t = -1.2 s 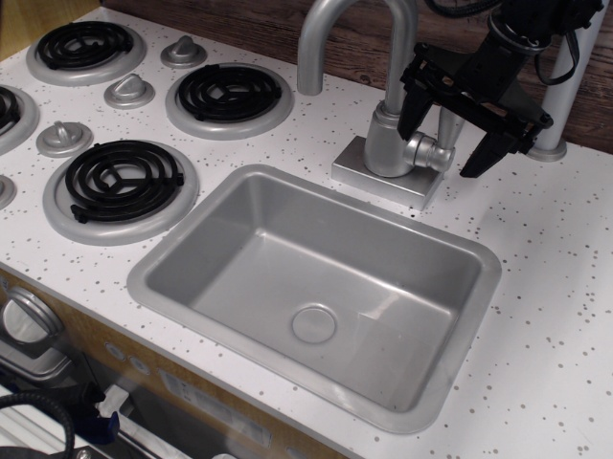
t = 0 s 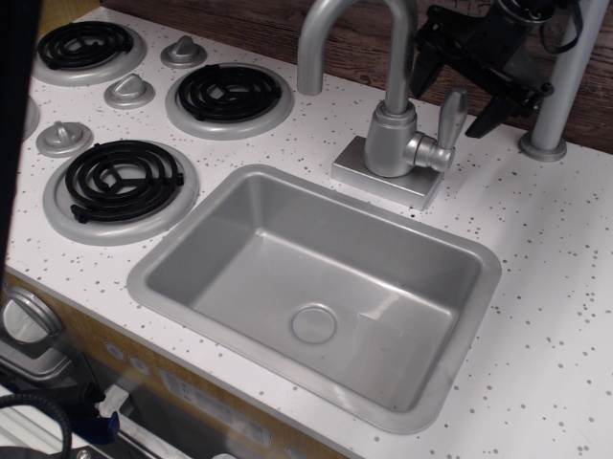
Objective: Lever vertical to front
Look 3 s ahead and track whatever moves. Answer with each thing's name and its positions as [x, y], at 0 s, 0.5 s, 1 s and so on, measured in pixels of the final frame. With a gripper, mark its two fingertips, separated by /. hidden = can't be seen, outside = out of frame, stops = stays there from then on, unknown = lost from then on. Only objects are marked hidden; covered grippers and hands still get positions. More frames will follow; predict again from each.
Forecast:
silver faucet lever: [446, 133] [446, 133] [444, 136] [440, 145] [435, 158] [431, 169] [429, 174]
black robot gripper: [415, 95]/[471, 136] [424, 104]/[466, 133] [426, 117]/[459, 139] [418, 137]/[452, 157] [410, 164]/[444, 182] [404, 184]/[439, 199] [393, 191]/[441, 210]

